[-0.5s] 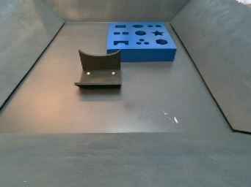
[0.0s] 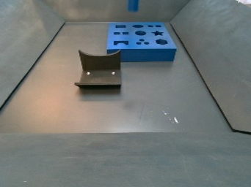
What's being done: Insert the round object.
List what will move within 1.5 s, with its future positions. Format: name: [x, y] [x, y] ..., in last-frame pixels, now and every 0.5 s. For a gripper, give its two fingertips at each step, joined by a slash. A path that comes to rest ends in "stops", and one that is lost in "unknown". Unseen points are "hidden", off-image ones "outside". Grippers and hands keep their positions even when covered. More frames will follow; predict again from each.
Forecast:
blue round peg: [133, 0] [144, 10] [144, 16] [144, 19]
robot gripper: outside outside [138, 2]/[153, 3] [138, 9]/[152, 10]

